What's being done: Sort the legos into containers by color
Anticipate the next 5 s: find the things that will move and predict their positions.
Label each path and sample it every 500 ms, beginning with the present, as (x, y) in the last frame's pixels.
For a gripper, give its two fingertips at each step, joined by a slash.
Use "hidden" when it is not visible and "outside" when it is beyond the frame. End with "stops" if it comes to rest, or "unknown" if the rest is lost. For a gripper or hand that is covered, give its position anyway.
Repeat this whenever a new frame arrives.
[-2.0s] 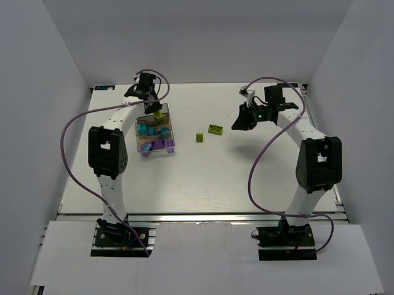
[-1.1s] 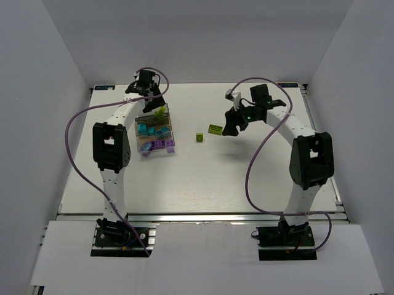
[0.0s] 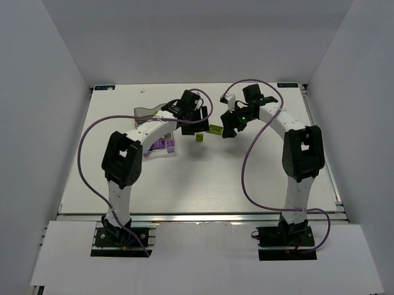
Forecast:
small lime green lego brick: (199, 137) (199, 137) (199, 137) (199, 136) (191, 123) (158, 114) (156, 116) stops
robot's left gripper: (195, 133)/(209, 131) (193, 132)/(208, 131) (193, 138)/(204, 138) (196, 135)/(203, 135) (185, 118)/(192, 117) (151, 110)/(158, 107) (146, 113)/(160, 109) (144, 117)/(152, 114) (134, 141)/(148, 132) (145, 151)/(156, 142) (167, 150)/(174, 142)
robot's right gripper: (223, 136)/(230, 128) (223, 135)/(230, 127) (223, 134)/(231, 127) (223, 136)/(231, 129) (225, 134)/(227, 132) (225, 134)/(227, 131) (222, 130)/(227, 125) (218, 133)/(221, 119) (214, 137)/(216, 123) (216, 134)/(217, 130) (208, 138)/(209, 132)

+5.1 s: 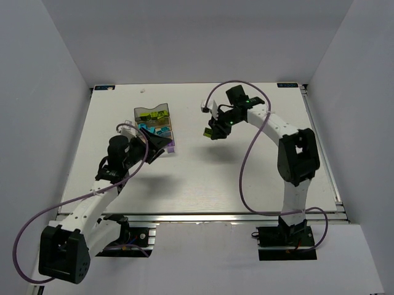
long lime green lego brick: (210, 133) (190, 147) (186, 150) (181, 155) (179, 154) (156, 118) (149, 114) (148, 116) (148, 118) hidden (148, 118)
robot's left gripper: (164, 149)/(171, 140) (177, 154)/(184, 145) (178, 152)/(184, 144) (180, 152)/(182, 148) (178, 148)/(181, 145) (152, 114)/(155, 111) (145, 109)/(150, 107) (141, 109)/(154, 103) (137, 113)/(154, 106) (143, 132)/(158, 125) (143, 134)/(158, 128)
robot's right gripper: (211, 139)/(212, 133) (192, 152)/(192, 146) (184, 159)/(184, 153) (183, 160)/(183, 153) (184, 165)/(185, 147) (197, 156)/(199, 146) (199, 153)/(201, 147) (200, 156)/(203, 142) (207, 148)/(214, 133) (232, 123)/(246, 116) (246, 125)/(263, 120)

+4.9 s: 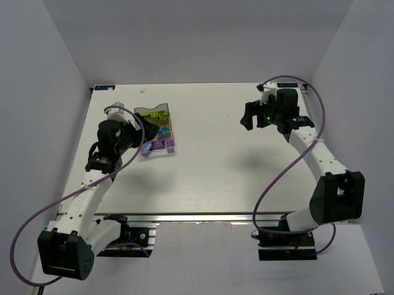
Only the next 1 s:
robot's right gripper: (241, 121)/(257, 116) (246, 127)/(263, 123) (246, 129)/(263, 125)

